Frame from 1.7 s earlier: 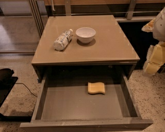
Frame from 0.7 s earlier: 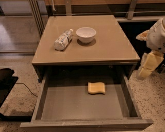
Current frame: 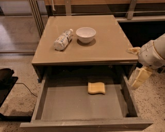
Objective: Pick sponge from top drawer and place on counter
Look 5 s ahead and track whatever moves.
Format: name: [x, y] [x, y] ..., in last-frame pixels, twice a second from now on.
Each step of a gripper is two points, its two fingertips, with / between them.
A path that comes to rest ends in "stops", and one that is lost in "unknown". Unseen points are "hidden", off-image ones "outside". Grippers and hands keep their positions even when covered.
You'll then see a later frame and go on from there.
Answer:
robot gripper with yellow fingers: [132, 88]/[127, 51] [129, 94]/[124, 56] [125, 97]/[120, 61] [118, 101]/[113, 68] [112, 105]/[108, 74] [108, 108]/[105, 77] [104, 107]/[103, 77] [99, 105]/[100, 76] [97, 103]/[99, 75] [96, 101]/[98, 76] [95, 97]/[96, 81]

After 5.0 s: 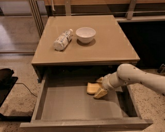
yellow sponge: [95, 89] [95, 89] [95, 89] [100, 90] [104, 83] [107, 70] [109, 57] [109, 47] [109, 42] [109, 34] [110, 34]
grey wooden drawer: [86, 101] [86, 98] [86, 97] [85, 98] [85, 99] stops
robot gripper with yellow fingers: [95, 97]/[96, 81] [94, 95]/[96, 82] [94, 94]/[96, 83] [100, 97]/[101, 84] [104, 90]/[105, 75] [108, 78]/[107, 63] [110, 64]/[109, 49] [110, 55]/[110, 39] [110, 49]/[111, 34] [109, 41]/[112, 27] [110, 40]/[114, 28]

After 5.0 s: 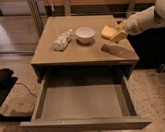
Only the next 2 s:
yellow sponge: [110, 34] [107, 39] [106, 41] [105, 41] [104, 42]
robot gripper with yellow fingers: [110, 40]/[114, 28] [107, 45]/[111, 34] [106, 47]/[110, 36] [105, 47]/[109, 36] [104, 48]/[109, 36]

